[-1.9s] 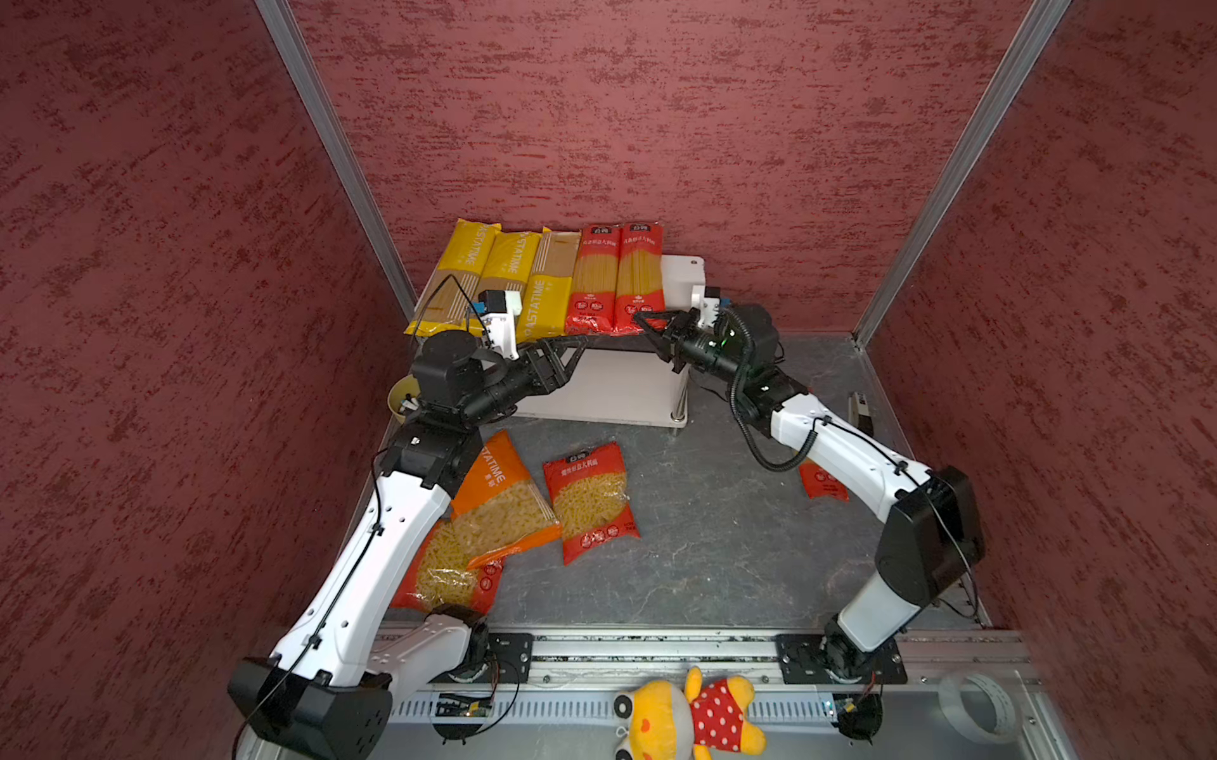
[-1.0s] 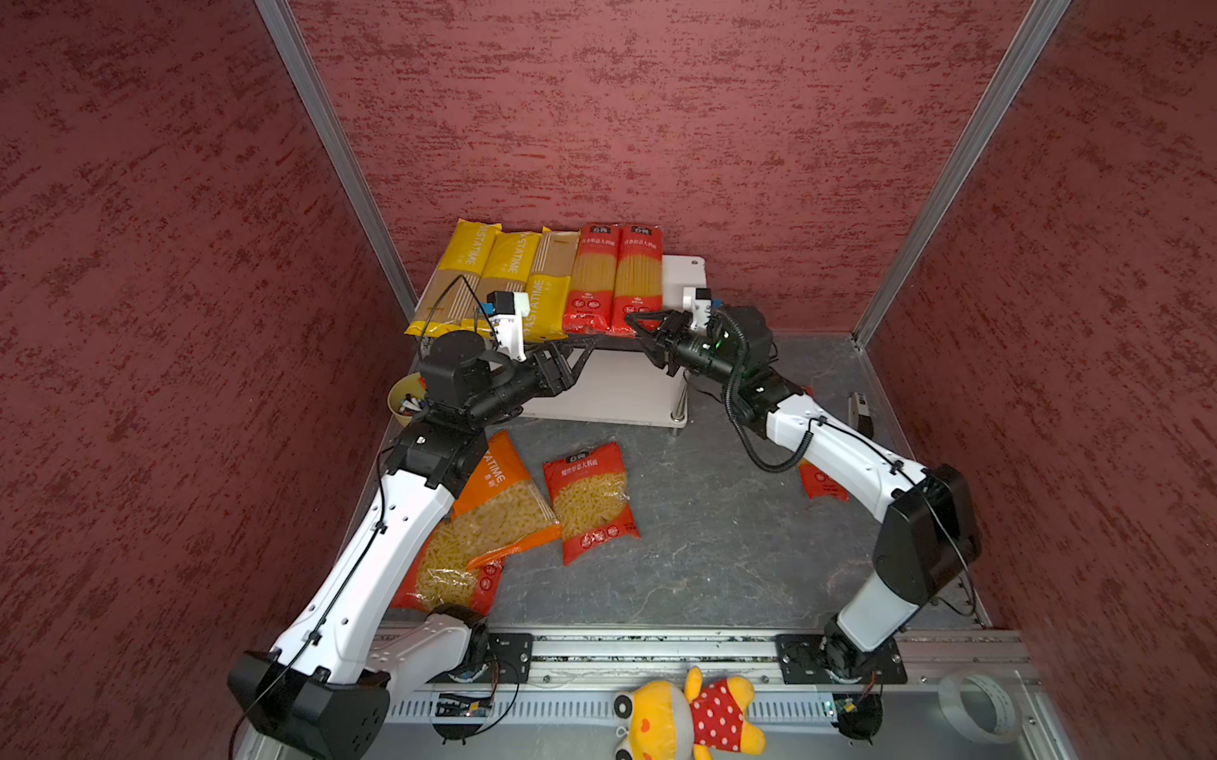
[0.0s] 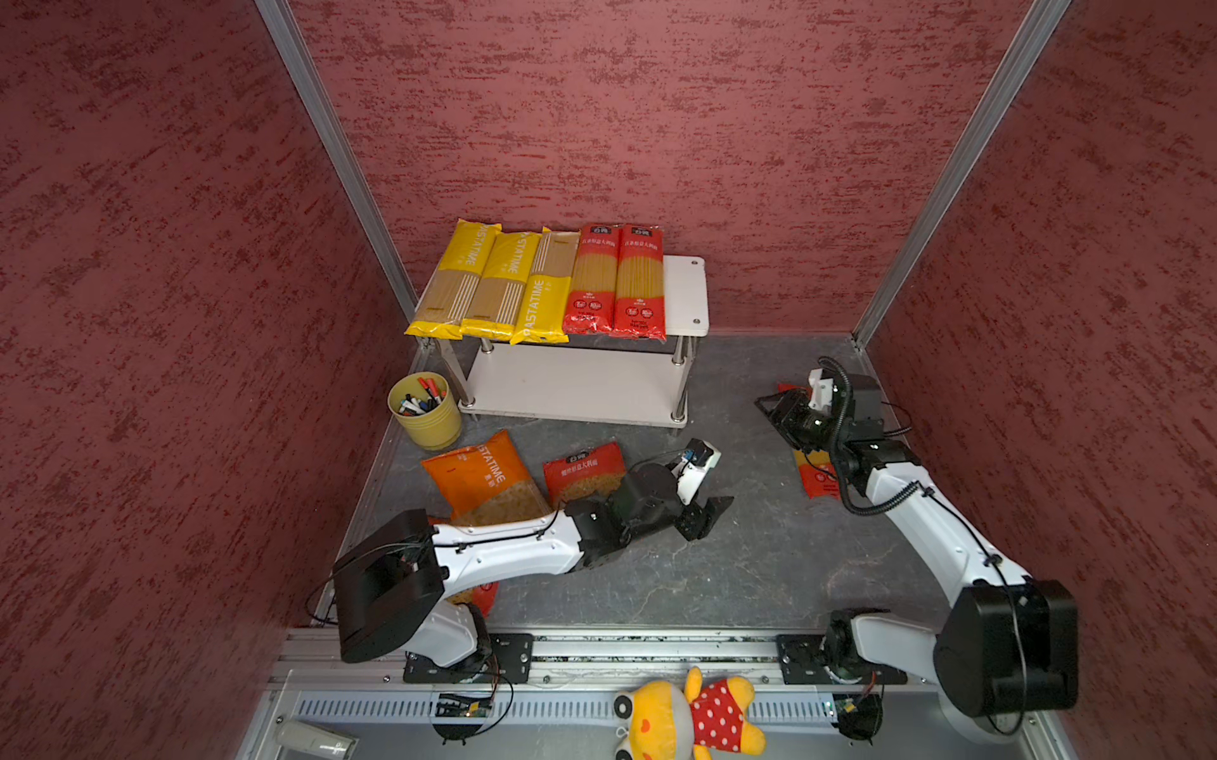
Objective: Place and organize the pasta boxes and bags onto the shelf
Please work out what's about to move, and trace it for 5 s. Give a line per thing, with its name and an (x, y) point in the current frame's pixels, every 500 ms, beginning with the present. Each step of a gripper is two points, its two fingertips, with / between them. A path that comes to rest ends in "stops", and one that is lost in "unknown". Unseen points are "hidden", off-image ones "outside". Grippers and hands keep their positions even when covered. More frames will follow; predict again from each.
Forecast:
red spaghetti pack: (812, 441) (812, 441) (804, 442) (791, 444) (787, 445) (783, 440) (786, 439) (774, 400) (752, 352) (720, 331) (699, 339)
robot's left gripper: (706, 475)/(731, 499) (709, 472)/(735, 492) (706, 467)/(732, 485) (704, 469)/(730, 485) (705, 470)/(731, 486) (705, 470)/(731, 486) (703, 468)/(728, 483) (694, 451)/(718, 461) (689, 399)/(714, 412) (691, 380)/(708, 391) (696, 375)/(703, 389)
robot's right gripper: (755, 401)/(767, 415) (801, 421)/(823, 440) (814, 422)/(835, 441) (782, 439)/(801, 454) (804, 438)/(819, 457) (794, 433)/(798, 440) (791, 426)/(791, 427) (789, 389)/(790, 389) (763, 339)/(763, 338) (718, 339)/(719, 339) (710, 342)/(711, 342)

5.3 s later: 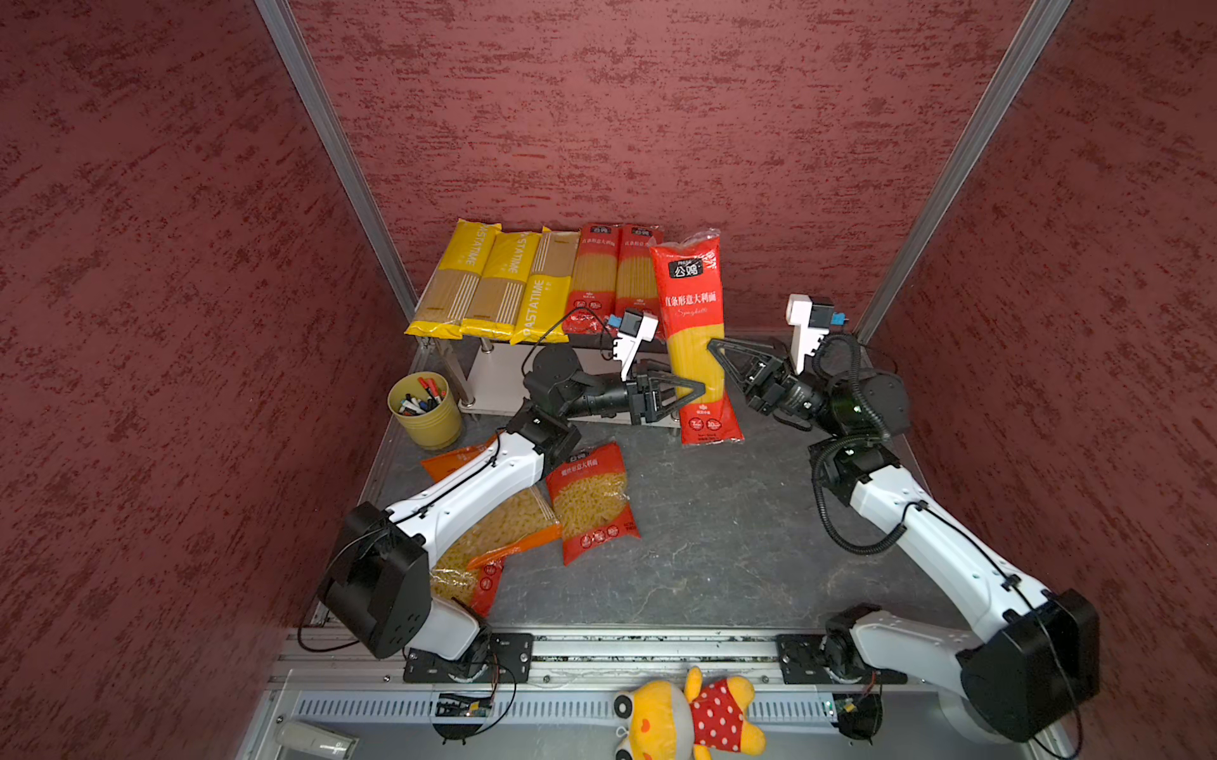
red spaghetti pack: (698, 338) (694, 349) (676, 345) (678, 329) (685, 311) (690, 302) (694, 300) (685, 291) stops
robot's left gripper: (699, 377)/(703, 387) (697, 385)/(700, 389) (673, 380)/(677, 381) (679, 358)/(682, 358) (690, 337)/(693, 337) (673, 322)/(684, 316) (623, 309)/(638, 306) (611, 344)/(627, 341) (589, 360)/(608, 361) (570, 414)/(596, 417) (556, 500)/(583, 494)
robot's right gripper: (710, 342)/(710, 341) (718, 343)/(720, 336) (710, 382)/(726, 377) (693, 400)/(702, 398) (694, 391)/(695, 390) (693, 366)/(692, 367) (698, 348)/(698, 350) (682, 337)/(682, 339) (674, 340)/(681, 351) (687, 385)/(694, 395) (639, 486)/(653, 495)

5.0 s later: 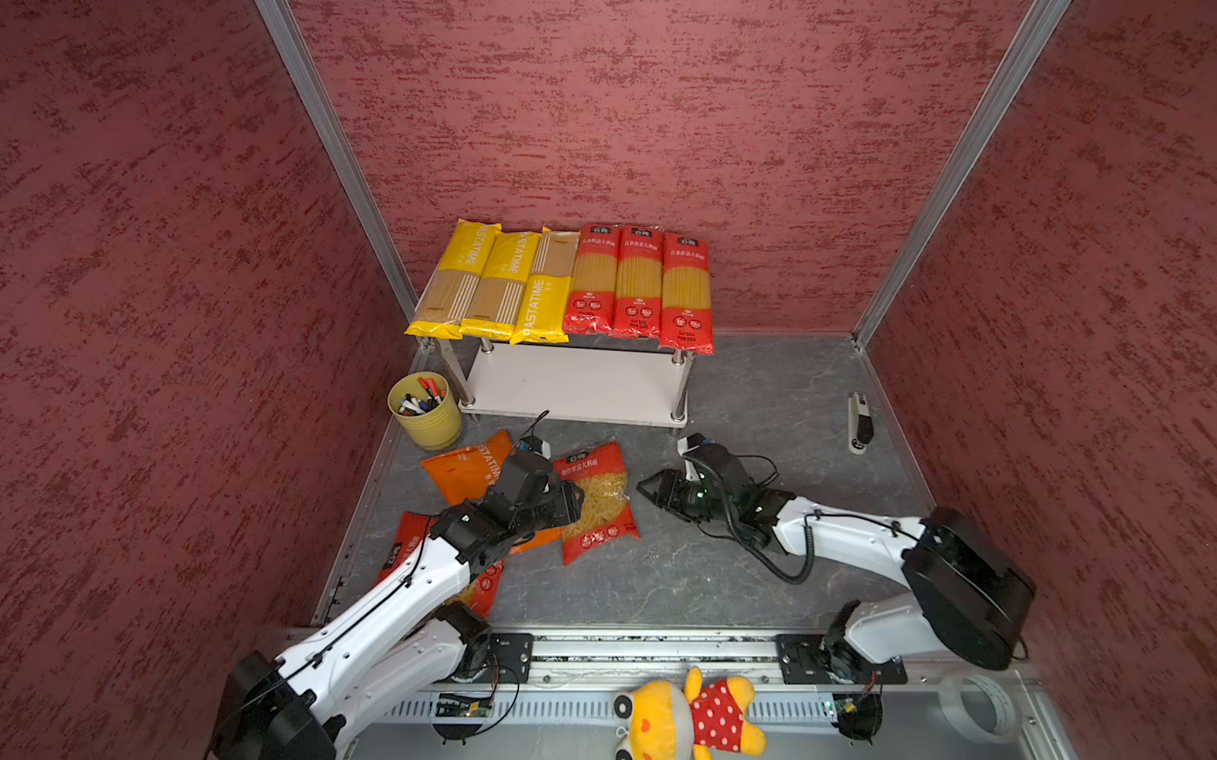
red macaroni bag: (590, 502) (590, 502) (591, 500) (633, 509) (647, 513) (648, 513) (646, 510) (641, 505) (636, 499) (601, 464) (559, 420)
robot's left gripper: (556, 500)/(583, 494) (543, 517)/(569, 506) (553, 517)/(578, 507) (552, 503)/(578, 495) (557, 499)/(587, 490) (609, 524)/(637, 513) (625, 520)/(639, 513) (597, 502)/(613, 492) (565, 474)/(580, 462) (527, 451)/(543, 436) (508, 444)/(525, 427)
robot's right gripper: (639, 486)/(653, 495) (618, 501)/(634, 509) (616, 506)/(617, 507) (659, 510)/(660, 510) (683, 499)/(699, 506) (669, 493)/(686, 501) (662, 500)/(668, 505) (655, 494)/(657, 497) (640, 483)/(641, 485) (602, 447)/(604, 448) (563, 400)/(564, 401)

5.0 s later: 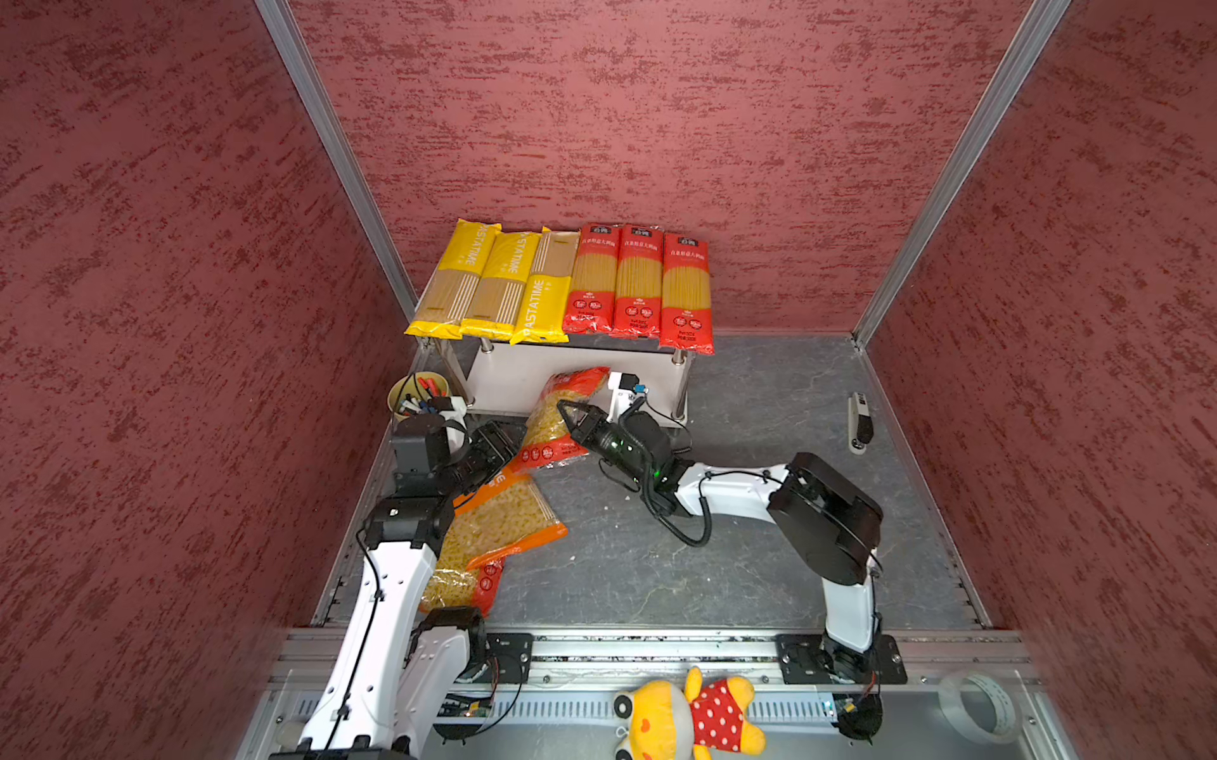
red macaroni bag: (559, 420) (571, 414) (574, 418) (563, 389) (563, 393) (563, 393) (565, 395) (566, 395) (567, 395) (564, 392) (558, 385)
robot's left gripper: (508, 444)/(525, 427) (507, 450)/(524, 432) (520, 457)/(536, 438) (519, 455)/(535, 435) (519, 454)/(535, 434) (532, 465)/(550, 440) (544, 448)/(561, 422) (555, 435)/(568, 409) (555, 444)/(567, 418) (542, 424)/(546, 409) (544, 402)/(546, 397)
robot's right gripper: (563, 400)/(564, 401) (579, 399)/(580, 400) (590, 404)/(591, 406) (566, 369)/(566, 370) (583, 381)/(585, 387) (598, 383)/(605, 396) (612, 430)/(620, 442) (620, 456)/(629, 467) stops

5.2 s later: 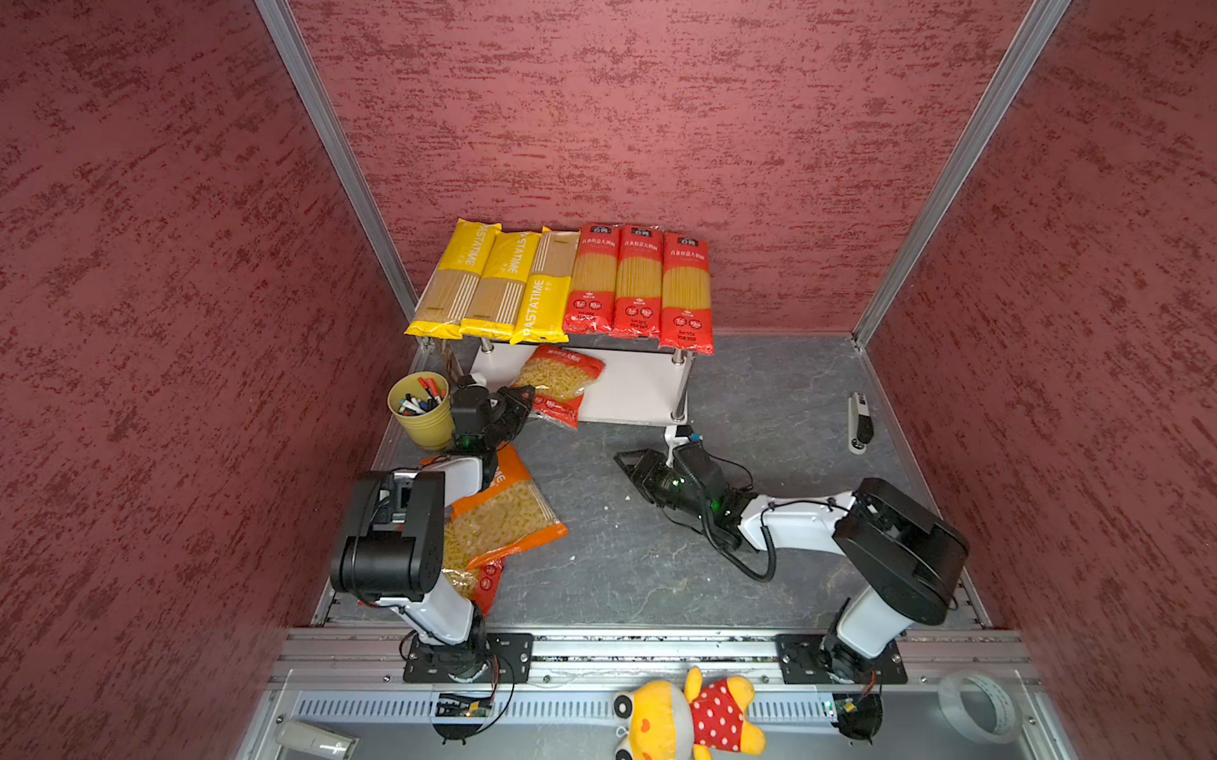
red macaroni bag: (555, 382) (527, 380) (517, 378) stops
orange macaroni bag: (494, 500) (494, 500) (494, 500) (494, 500) (494, 500) (494, 500) (494, 500) (498, 500) (531, 503) (599, 504) (603, 505)
robot's left gripper: (529, 392)/(531, 387) (502, 398)/(504, 394) (496, 397)/(497, 393) (498, 396)/(500, 391) (488, 409)/(494, 392) (485, 428)/(494, 408) (477, 450)/(497, 434) (478, 461)/(498, 445) (479, 461)/(499, 445) (482, 461)/(501, 445) (459, 455)/(479, 438)
robot's right gripper: (616, 457)/(624, 468) (611, 461)/(620, 472) (607, 463)/(616, 474) (608, 465)/(617, 476) (608, 465)/(616, 476) (593, 460)/(605, 463) (540, 513)/(561, 506) (539, 514)/(543, 512) (575, 512)/(577, 510) (652, 511)/(665, 501) (542, 506)/(558, 500)

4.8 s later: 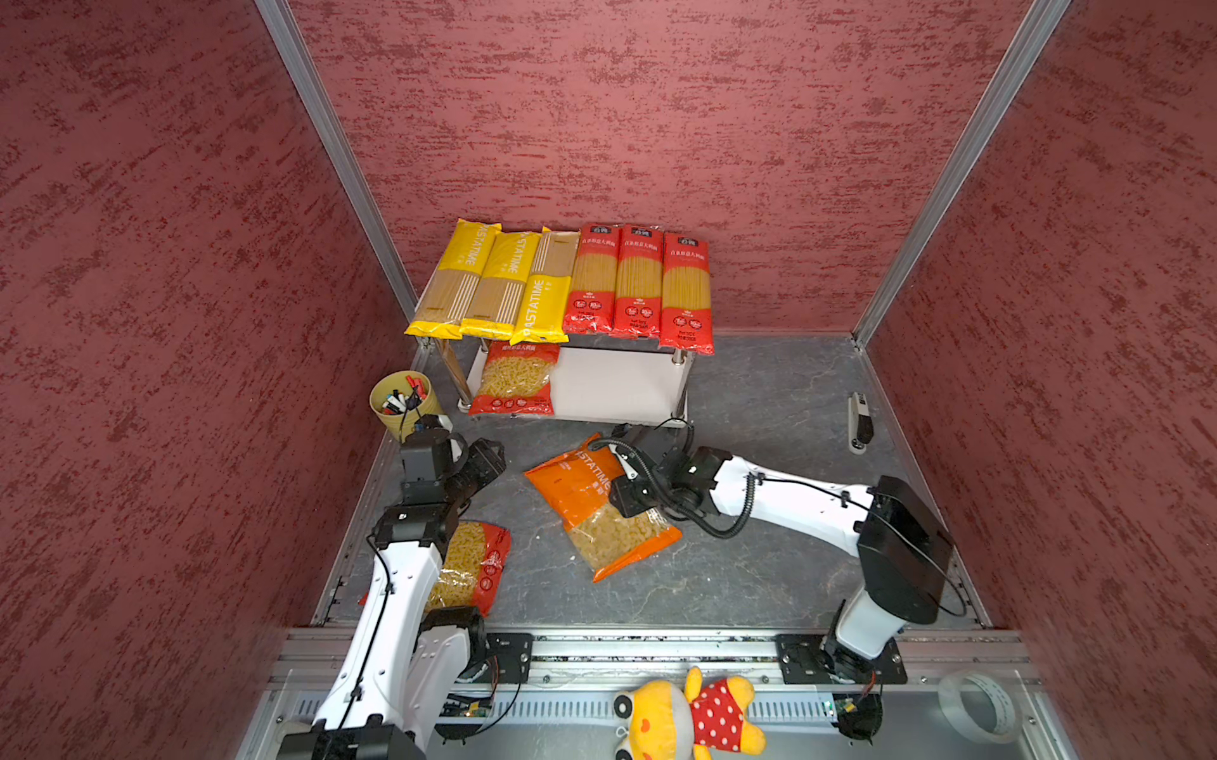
red macaroni bag: (443, 564) (443, 564) (443, 564) (443, 563) (445, 563) (449, 564) (530, 517) (576, 502) stops
robot's left gripper: (480, 461)/(500, 446) (453, 447)/(475, 430) (458, 449)/(479, 432) (459, 444)/(480, 427) (456, 438)/(477, 422) (455, 439)/(477, 422) (467, 427)/(491, 413) (526, 461)/(550, 451) (513, 520)/(543, 502) (529, 538)/(553, 520) (536, 513)/(549, 502)
robot's right gripper: (609, 501)/(625, 495) (506, 530)/(526, 519) (492, 535)/(506, 524) (497, 528)/(497, 528) (493, 532)/(504, 522) (499, 534)/(500, 533) (547, 491)/(547, 491) (618, 507)/(620, 507) (621, 491)/(636, 490) (601, 493)/(615, 493) (590, 529)/(598, 528)

